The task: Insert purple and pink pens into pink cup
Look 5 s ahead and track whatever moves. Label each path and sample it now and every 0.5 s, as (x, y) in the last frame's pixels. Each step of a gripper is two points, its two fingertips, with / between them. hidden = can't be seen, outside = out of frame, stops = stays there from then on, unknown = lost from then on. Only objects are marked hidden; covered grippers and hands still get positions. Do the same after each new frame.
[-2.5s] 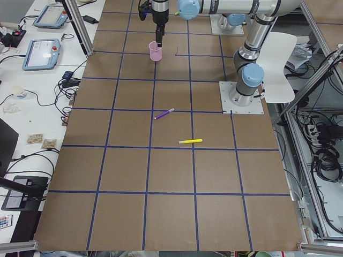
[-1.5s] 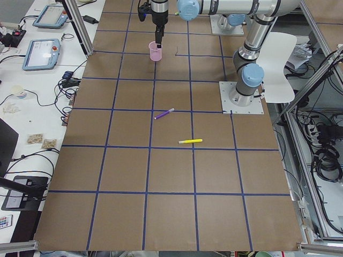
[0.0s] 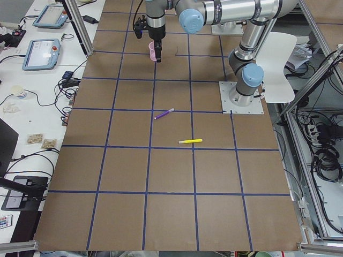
purple pen: (164, 114) (164, 114) (164, 114) (164, 114) (164, 114) (164, 114) (164, 114) (164, 114) (164, 114) (163, 112) (159, 106)
robot's left gripper: (159, 62)/(159, 51) (159, 74)/(159, 62) (159, 84)/(158, 71) (157, 99)/(155, 85) (157, 109)/(152, 97) (156, 116)/(151, 105) (158, 121)/(153, 110) (159, 123)/(154, 113) (159, 123)/(155, 115) (158, 121)/(156, 117) (154, 118)/(153, 115)
robot's right gripper: outside outside outside (168, 2)/(159, 2) (169, 4)/(161, 4) (169, 4)/(162, 4) (169, 5)/(162, 5) (167, 5)/(164, 5) (166, 4)/(164, 4) outside outside

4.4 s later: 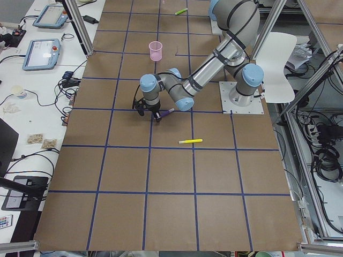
purple pen: (164, 114) (160, 107) (155, 101) (154, 94) (155, 91) stops
pink pen: hidden hidden hidden hidden (156, 10) (155, 20) (155, 28) (154, 33) hidden hidden hidden
robot's left gripper: (158, 122)/(156, 116) (155, 118)/(154, 116) (146, 109)/(145, 107) (144, 98)/(142, 96) (145, 96)/(144, 93) stops
robot's right gripper: outside outside outside outside (157, 7)/(155, 7) (155, 19)/(153, 18) (156, 24)/(154, 24) (154, 30)/(152, 29) (154, 34)/(152, 34) (156, 36)/(151, 35) (158, 30)/(145, 28)

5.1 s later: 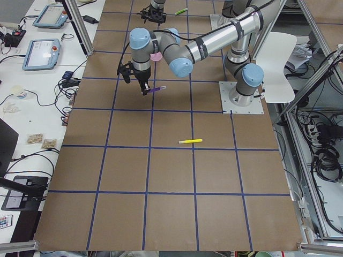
purple pen: (155, 89) (147, 74) (143, 60) (145, 50) (146, 43) (148, 40) (150, 41) (152, 43) (153, 46) (154, 49) (154, 50)
robot's left gripper: (145, 95)/(144, 93) (136, 80)/(135, 78) (132, 57)/(132, 55) (134, 46)/(134, 44) (138, 43)/(137, 41) (139, 40)/(138, 38) (140, 41)/(139, 39) (143, 43)/(143, 41) (145, 45)/(145, 43) (146, 46)/(145, 44) (147, 47)/(145, 39)
robot's right gripper: (158, 27)/(145, 25) (160, 7)/(147, 4) outside outside outside outside stops

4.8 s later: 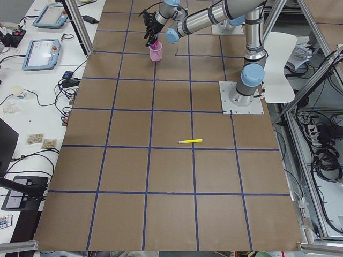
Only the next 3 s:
robot's left gripper: (146, 47)/(145, 41) (146, 46)/(144, 37) (143, 50)/(142, 41) (149, 57)/(148, 46) (156, 58)/(157, 47) (161, 52)/(162, 42) (164, 52)/(164, 41)

